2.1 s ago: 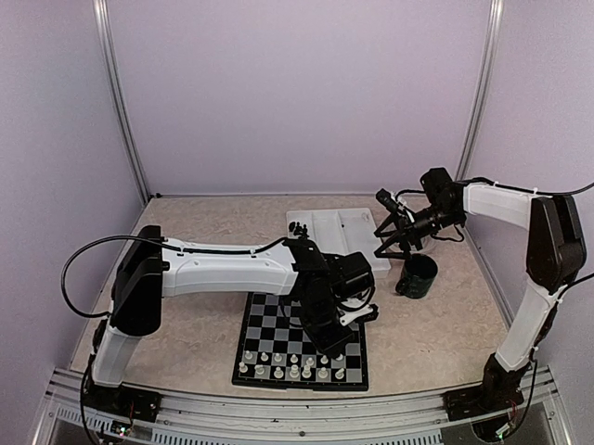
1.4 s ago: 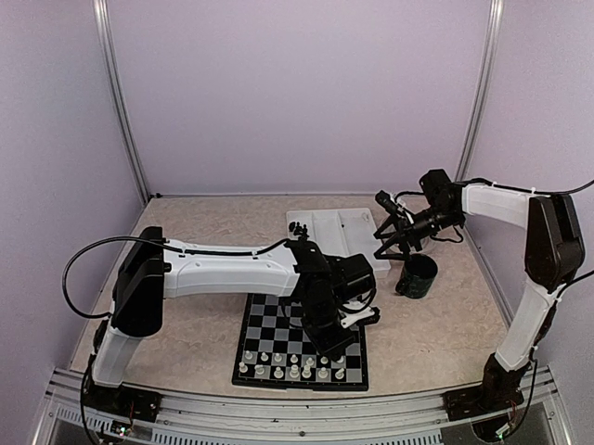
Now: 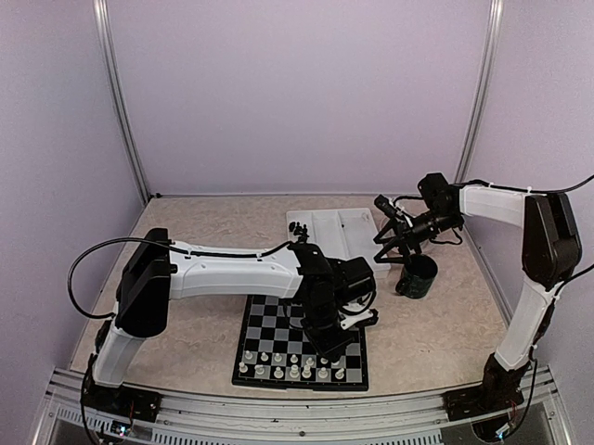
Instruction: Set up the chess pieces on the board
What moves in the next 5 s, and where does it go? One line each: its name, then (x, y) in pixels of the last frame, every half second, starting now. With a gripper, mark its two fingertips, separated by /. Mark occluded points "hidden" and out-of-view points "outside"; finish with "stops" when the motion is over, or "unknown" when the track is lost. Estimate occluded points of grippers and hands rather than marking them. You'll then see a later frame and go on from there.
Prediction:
robot's left gripper: (333, 358)/(336, 362) (336, 356)/(340, 361) (332, 345)/(340, 356) (305, 231)/(323, 238) (290, 245)/(305, 247) (289, 260)/(305, 262) (293, 262)/(308, 264) (295, 264)/(311, 266) (296, 266)/(312, 269) stops
robot's right gripper: (376, 259)/(376, 241) (376, 261)/(376, 243) (377, 255)/(377, 236) (380, 198)/(390, 179) (365, 217)/(370, 210) (347, 222)/(354, 217) (340, 224)/(348, 220) (340, 224)/(346, 221) (342, 224)/(346, 221) (344, 224)/(348, 221) (348, 232)/(349, 232)

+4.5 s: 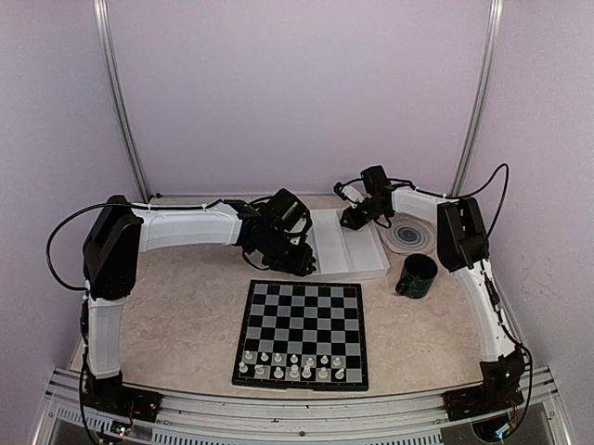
white pawn: hidden hidden hidden hidden hidden hidden hidden hidden (354, 231) (355, 251) (350, 283)
robot's left gripper: (296, 269)/(312, 272) (297, 269)/(312, 271) (297, 270)/(312, 273) (296, 271)/(311, 274) (296, 272)/(312, 274) (298, 274)/(314, 276) (299, 277)/(315, 279) (302, 278)/(317, 281) (300, 277)/(316, 280) (304, 265)/(320, 268) (257, 254)/(274, 255)
robot's right gripper: (344, 224)/(348, 221) (348, 232)/(349, 232) (352, 231)/(354, 230) (355, 210)/(360, 207) (353, 219)/(360, 215) (353, 227)/(360, 223) (352, 226)/(355, 223) (350, 225)/(352, 223) (356, 231)/(357, 230) (356, 253)/(357, 252) (352, 285)/(352, 282)

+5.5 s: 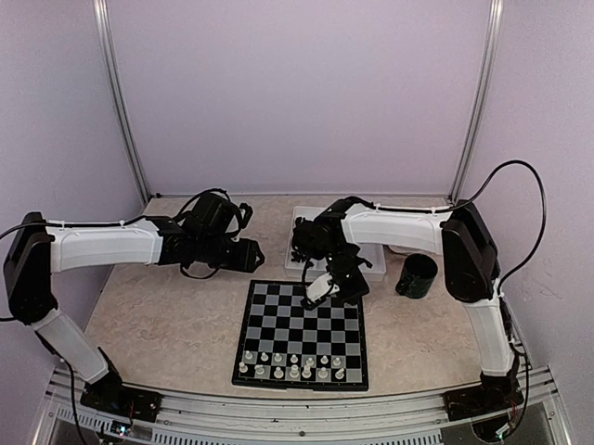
white pawn: (348, 304) hidden (347, 307) (347, 307) (347, 307) (347, 310) (348, 316) (351, 339) (352, 352) (352, 358) (352, 360)
robot's right gripper: (354, 303)/(352, 299) (355, 316)/(348, 305) (343, 306)/(336, 291) (353, 313)/(350, 300) (345, 308)/(343, 303) (346, 308)/(345, 304) (347, 310)/(346, 307) (351, 345)/(349, 342) (350, 356)/(348, 352) (351, 361)/(349, 357) (349, 346)/(343, 336)

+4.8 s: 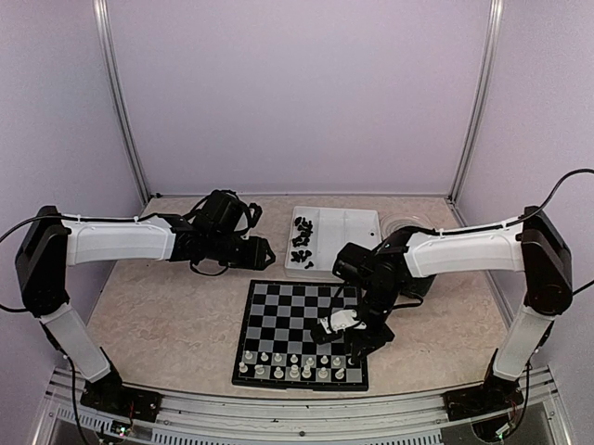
white rook: (371, 234) hidden (371, 234) hidden hidden hidden (375, 241) hidden hidden hidden (365, 244)
robot's left gripper: (257, 258)/(274, 259) (257, 258)/(274, 259) (258, 258)/(274, 259) (257, 260)/(274, 261) (259, 262)/(275, 263) (259, 262)/(276, 263) (260, 263)/(276, 263) (260, 263)/(276, 264) (261, 264)/(278, 265) (261, 265)/(278, 267) (273, 256)/(289, 257)
robot's right gripper: (353, 362)/(347, 353) (356, 241)/(357, 233) (367, 232)/(372, 226) (367, 235)/(372, 229) (366, 242)/(370, 238) (370, 244)/(374, 239) (371, 234)/(377, 225) (371, 244)/(375, 238) (369, 250)/(373, 244) (369, 249)/(371, 247) (371, 240)/(373, 237)

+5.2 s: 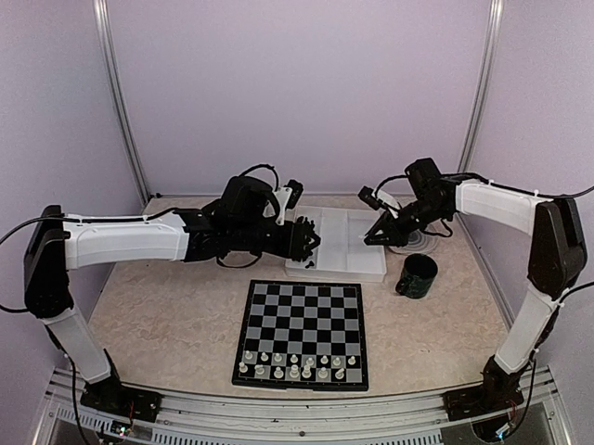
white rook: (362, 237) (357, 246) hidden hidden hidden hidden hidden hidden hidden (352, 372) (352, 372)
robot's left gripper: (302, 238)/(318, 241) (333, 250)/(347, 254) (344, 255)/(355, 257) (347, 260)/(349, 260) (361, 318)/(363, 321) (351, 369)/(352, 372) (354, 368)/(354, 372) (355, 371)/(356, 376) (354, 368)/(355, 378) (348, 324)/(352, 343) (243, 193)/(279, 211)
robot's right gripper: (366, 241)/(368, 238) (361, 252)/(361, 249) (353, 259)/(353, 255) (356, 266)/(355, 257) (373, 265)/(374, 256) (373, 271)/(374, 262) (372, 275)/(374, 265) (372, 277)/(374, 268) (372, 279)/(374, 269) (376, 252)/(384, 228) (426, 188)/(457, 176)

